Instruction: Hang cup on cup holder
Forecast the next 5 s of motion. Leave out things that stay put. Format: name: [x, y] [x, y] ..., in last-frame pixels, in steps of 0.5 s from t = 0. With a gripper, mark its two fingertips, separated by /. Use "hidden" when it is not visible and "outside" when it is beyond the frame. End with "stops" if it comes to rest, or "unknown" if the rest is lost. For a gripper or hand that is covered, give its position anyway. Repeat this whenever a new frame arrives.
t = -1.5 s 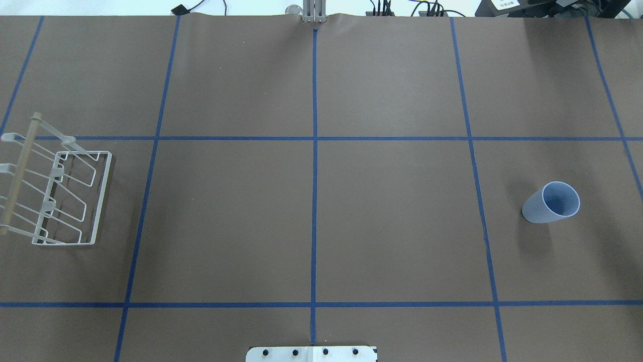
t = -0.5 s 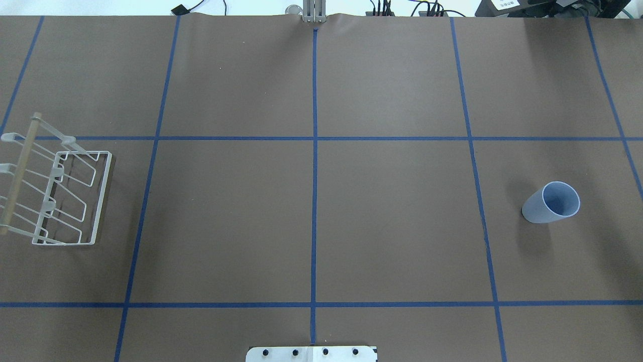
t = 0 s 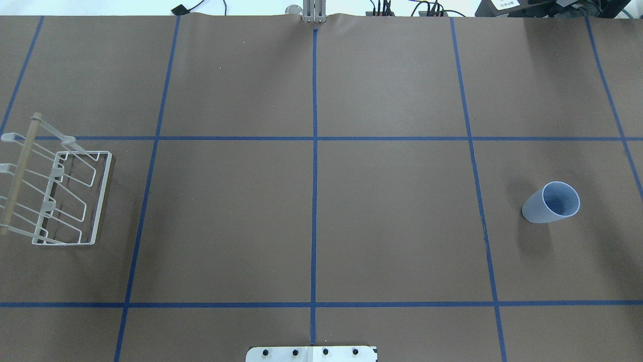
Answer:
light blue cup: [551, 203] [551, 203] [551, 203] [551, 203] [551, 203] [551, 203] [551, 203] [551, 203] [551, 200] [551, 197] [549, 190]
robot's right gripper: outside outside outside [639, 140]/outside [599, 156]/[628, 140] [580, 186]/[606, 167] [574, 198]/[599, 179] [566, 206]/[589, 187] [561, 204]/[580, 188] [564, 200]/[571, 195] [569, 184]/[571, 184]

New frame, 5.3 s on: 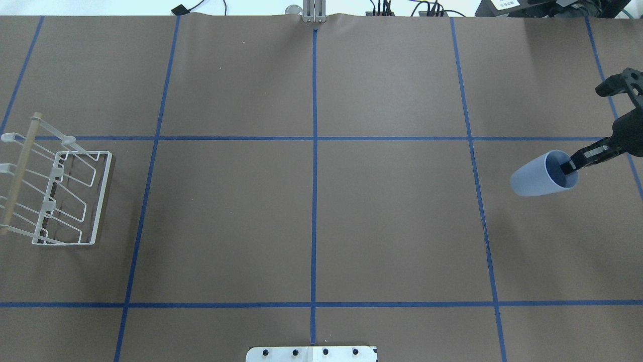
light blue cup: [544, 174] [520, 140] [479, 131] [438, 126] [394, 141] [359, 150] [335, 150] [315, 141] [307, 140] [300, 149] [292, 157]
robot's left gripper: outside outside outside/[12, 106] [59, 98]/[92, 87] [152, 107]/[182, 86] [198, 128]/[220, 97] [216, 130]/[226, 91] [239, 148]/[239, 103] [245, 161]/[235, 111] [248, 168]/[236, 115] [257, 181]/[246, 126]
robot's right gripper: [563, 170]/[564, 170] [539, 140]/[540, 140] [502, 127]/[504, 127] [453, 135]/[454, 136] [406, 152]/[407, 153] [379, 166]/[380, 168] [357, 170]/[358, 172] [339, 161]/[340, 163] [332, 161]/[333, 163] [328, 168]/[329, 170] [319, 179]/[319, 182]

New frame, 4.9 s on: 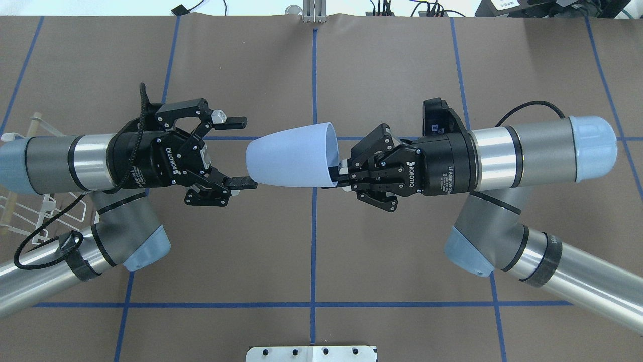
light blue cup: [293, 157] [289, 159] [285, 161] [282, 164] [279, 167] [274, 170] [265, 161] [251, 117] [219, 53] [137, 20] [68, 47]
robot's left gripper: [256, 179]/[245, 125] [258, 185]/[247, 129] [262, 195]/[252, 138] [263, 192]/[252, 133] [263, 190]/[251, 134] [258, 187]/[249, 142] [253, 188]/[243, 144] [236, 130]/[224, 85] [195, 61]/[191, 18] [112, 28]/outside [40, 50]/[60, 34]
robot's right gripper: [320, 178]/[321, 180] [315, 181]/[316, 183] [306, 188]/[307, 190] [303, 193]/[304, 195] [302, 195]/[303, 198] [304, 174]/[309, 195] [341, 135]/[345, 185] [400, 118]/[399, 160] [459, 92]/[464, 118] [507, 79]/[523, 92] [554, 86]/[580, 84]

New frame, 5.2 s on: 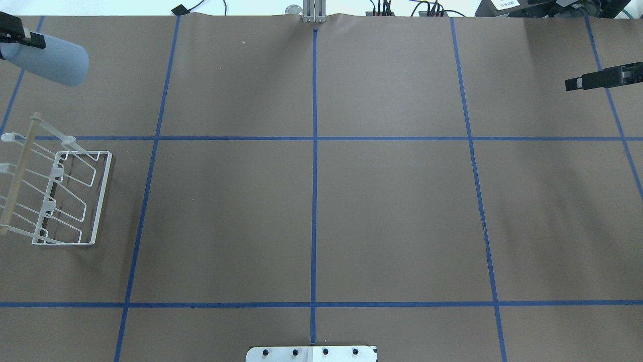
light blue cup: [47, 58] [20, 84] [27, 103] [38, 121] [44, 131] [50, 132] [54, 131] [56, 132] [58, 133] [62, 135] [68, 139]
robot's left gripper: [20, 56]/[44, 45] outside/[16, 71] outside/[23, 89] [7, 112]/[43, 107] [15, 119]/[52, 117] [23, 119]/[58, 119] [27, 118]/[62, 118] [30, 119]/[65, 119] [32, 121]/[66, 121] [38, 123]/[71, 123] [44, 126]/[76, 127]
robot's right gripper: [568, 85]/[596, 80] [611, 83]/outside [629, 85]/outside [638, 83]/outside stops

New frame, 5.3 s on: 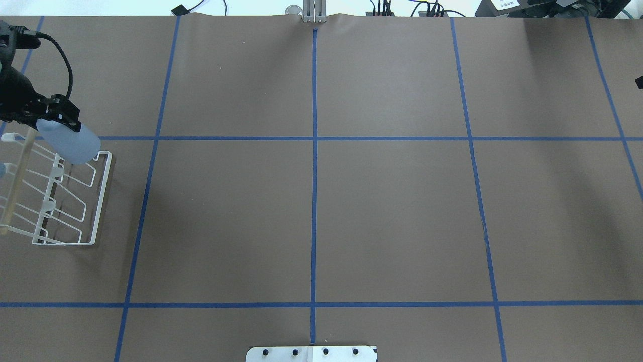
light blue cup: [70, 141] [83, 152] stops
robot's left gripper: [46, 127]/[78, 128] [41, 125]/[83, 126] [28, 115]/[71, 121] outside outside outside outside stops
robot's right gripper: [639, 85]/outside [639, 85]/outside [638, 83]/outside outside outside outside outside stops

